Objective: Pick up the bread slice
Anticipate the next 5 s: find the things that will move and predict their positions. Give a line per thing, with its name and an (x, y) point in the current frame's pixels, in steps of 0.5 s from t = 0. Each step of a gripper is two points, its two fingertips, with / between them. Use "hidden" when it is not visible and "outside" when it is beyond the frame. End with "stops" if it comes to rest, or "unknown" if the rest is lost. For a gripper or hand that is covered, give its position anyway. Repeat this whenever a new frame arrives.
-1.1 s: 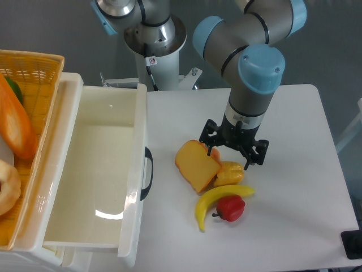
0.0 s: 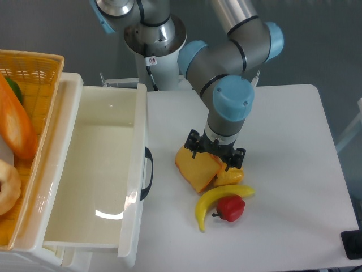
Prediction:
bread slice: (197, 165) (197, 165) (197, 165) (197, 165) (197, 165) (194, 168) (189, 171) stops
small orange food item: (210, 155) hidden (210, 155) (210, 155) (210, 155) (211, 157) (210, 158) (208, 157) (205, 155) (201, 153) (201, 152)
gripper: (226, 167)/(196, 155) (220, 170)/(191, 160) (230, 152)/(202, 144) (229, 151)/(200, 144) (224, 155)/(196, 149) (216, 161)/(189, 154) (203, 161)/(196, 159) (201, 165)/(200, 164) (222, 170)/(193, 165) (217, 169)/(189, 164) (214, 170)/(186, 165)

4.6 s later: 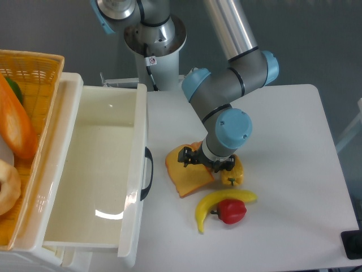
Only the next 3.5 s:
small orange food item: (201, 152) (201, 152) (201, 152) (200, 152) (201, 152) (203, 154) hidden (213, 159)
gripper: (215, 169)/(186, 164) (214, 170)/(186, 165) (212, 171)/(184, 166) (211, 173)/(183, 167) (201, 172)/(193, 170) (197, 171)/(197, 171) (199, 172)/(199, 172) (199, 164)/(199, 164)

